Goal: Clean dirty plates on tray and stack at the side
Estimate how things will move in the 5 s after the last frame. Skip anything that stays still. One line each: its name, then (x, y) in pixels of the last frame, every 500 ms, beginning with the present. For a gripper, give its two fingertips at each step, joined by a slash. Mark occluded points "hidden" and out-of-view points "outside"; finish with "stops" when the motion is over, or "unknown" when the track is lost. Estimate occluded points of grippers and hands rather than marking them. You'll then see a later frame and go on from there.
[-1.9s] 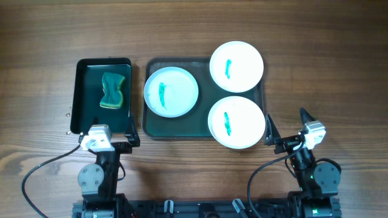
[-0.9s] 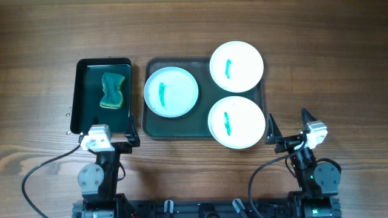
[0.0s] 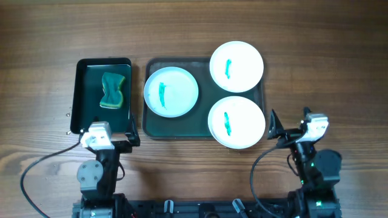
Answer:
green and yellow sponge: (112, 91) (112, 91) (112, 91) (112, 91) (112, 91) (112, 91) (112, 91) (117, 92) (149, 93) (174, 95) (169, 88)
robot's left gripper: (97, 117)/(129, 115) (90, 87)/(124, 82) (95, 82)/(126, 73) (87, 89)/(117, 76) (92, 91)/(119, 81) (100, 93)/(121, 88) (105, 89)/(118, 87) (115, 90)/(115, 90) (165, 82)/(165, 82) (168, 89)/(168, 89) (173, 81)/(173, 81)
robot's right gripper: (273, 110)/(304, 107) (263, 85)/(292, 82) (223, 71)/(240, 75) (195, 88)/(203, 89) (199, 90)/(200, 90) stops

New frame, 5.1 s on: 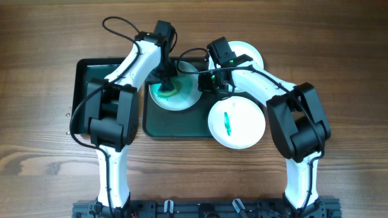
green and yellow sponge: (167, 86) (180, 99) (166, 94) (164, 93) (164, 91) (169, 87) (139, 77) (124, 74) (122, 74) (137, 74) (145, 74)
light blue plate: (176, 86) (178, 89) (177, 89) (175, 91) (174, 93) (174, 91) (182, 93) (190, 77) (200, 67) (232, 64) (266, 74)
robot's left gripper: (163, 81)/(163, 81) (185, 97)/(185, 97) (162, 90)/(162, 90) (187, 77)/(187, 77) (171, 94)/(171, 94) (171, 80)/(171, 80) (137, 66)/(137, 66) (119, 66)/(119, 66) (119, 66)/(119, 66) (129, 66)/(129, 66) (145, 64)/(145, 64)
robot's right gripper: (201, 89)/(201, 89) (203, 89)/(203, 90) (202, 90)/(202, 90) (203, 89)/(204, 89) (200, 91)/(200, 91) (200, 91)/(200, 91) (205, 94)/(205, 94) (218, 75)/(218, 75) (216, 66)/(216, 65) (220, 72)/(220, 72) (332, 92)/(332, 92)

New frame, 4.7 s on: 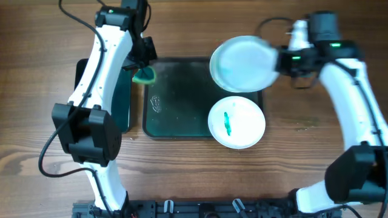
green and yellow sponge: (144, 74) (145, 73) (146, 73) (146, 73) (146, 73) (147, 72) (147, 72) (149, 76) (161, 91) (173, 94) (176, 99)
light blue plate: (247, 64) (278, 82) (296, 93) stops
white plate: (236, 122) (236, 122) (236, 122) (232, 122) (212, 114) (183, 101) (172, 94) (173, 91) (174, 90) (174, 91) (172, 95)
robot's left gripper: (142, 65)/(142, 65) (145, 64)/(145, 64) (145, 64)/(145, 64) (145, 64)/(145, 64) (145, 64)/(145, 64) (145, 64)/(145, 64) (145, 63)/(145, 63) (147, 66)/(147, 66) (161, 85)/(161, 85) (184, 90)/(184, 90) (176, 94)/(176, 94)
robot's right gripper: (275, 65)/(275, 65) (319, 105)/(322, 107) (284, 105)/(295, 110) (261, 121)/(264, 122) (224, 110)/(224, 110) (206, 91)/(212, 92) (191, 82)/(197, 80) (200, 94)/(200, 94) (199, 94)/(199, 94) (199, 94)/(199, 94) (195, 96)/(195, 96)

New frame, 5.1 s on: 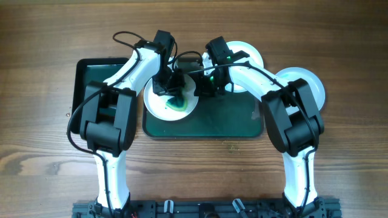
green and yellow sponge: (176, 101) (178, 101) (175, 98) (169, 102) (170, 102) (175, 92) (175, 92) (175, 91) (172, 98) (186, 108) (167, 89)
white plate: (171, 96) (168, 98) (165, 100) (172, 104) (178, 103) (179, 94) (179, 93) (178, 93) (180, 95) (181, 94) (181, 90)
robot's left gripper: (181, 95)/(181, 95) (178, 93)/(178, 93) (184, 88)/(184, 88) (162, 99)/(162, 99) (184, 102)/(184, 102) (177, 87)/(177, 87) (176, 85)/(176, 85) (176, 85)/(176, 85) (166, 95)/(167, 95) (187, 103)/(187, 103) (158, 87)/(158, 87)
robot's right gripper: (195, 96)/(195, 96) (192, 96)/(192, 96) (193, 95)/(193, 95) (192, 97)/(192, 97) (206, 91)/(206, 91) (206, 81)/(213, 82) (205, 87)/(210, 87) (204, 90)/(204, 90) stops

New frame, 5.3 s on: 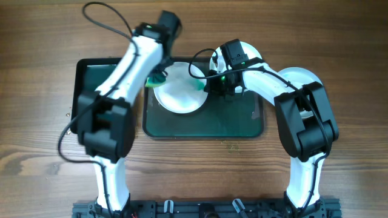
green and yellow sponge: (156, 78) (141, 74) (141, 74) (142, 74) (143, 75) (143, 76) (143, 76) (143, 76) (159, 79) (181, 97) (187, 101)
white plate: (181, 88) (184, 80) (205, 64) (212, 79) (274, 87) (298, 92) stops
white plate: (236, 67) (236, 67) (236, 67) (236, 67) (236, 67) (236, 67) (236, 68) (235, 71) (200, 91) (193, 94) (193, 95)
robot's left gripper: (150, 69)/(150, 69) (137, 66)/(137, 66) (137, 66)/(137, 66) (137, 67)/(137, 67) (139, 67)/(139, 67) (139, 68)/(139, 68) (139, 68)/(139, 68) (139, 68)/(139, 68) (151, 70)/(151, 70) (184, 93)/(185, 93) (199, 95)/(199, 95)
robot's right gripper: (206, 90)/(206, 90) (212, 72)/(212, 72) (225, 64)/(225, 64) (217, 79)/(217, 79) (325, 93)/(325, 93) (313, 90)/(321, 97) (257, 67)/(268, 68) (259, 73)/(260, 73) (220, 98)/(220, 98) stops

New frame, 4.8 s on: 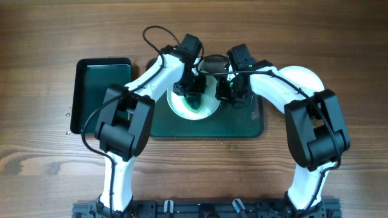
green and yellow sponge: (193, 101) (179, 100) (190, 91) (175, 88) (159, 84) (139, 82) (139, 82) (139, 82) (138, 83) (130, 87) (121, 92)
white plate: (194, 95) (191, 94) (192, 94) (191, 95) (191, 96) (198, 94) (216, 76) (216, 76) (270, 75) (279, 81) (288, 86)
robot's left gripper: (200, 96)/(200, 96) (178, 93)/(178, 93) (189, 84)/(189, 84) (189, 98)/(189, 98) (173, 89)/(174, 89) (137, 72)/(137, 72) (135, 72)/(136, 72) (135, 72)/(136, 72) (135, 73)/(135, 73) (124, 73)/(124, 73) (108, 94)/(114, 94)
robot's right gripper: (219, 99)/(219, 99) (216, 99)/(217, 99) (217, 99)/(217, 99) (215, 100)/(215, 100) (215, 100)/(215, 100) (224, 94)/(224, 94) (237, 74)/(238, 74) (233, 75)/(233, 75) (301, 84)/(301, 84) (315, 101)/(330, 113) (299, 81)/(326, 94)

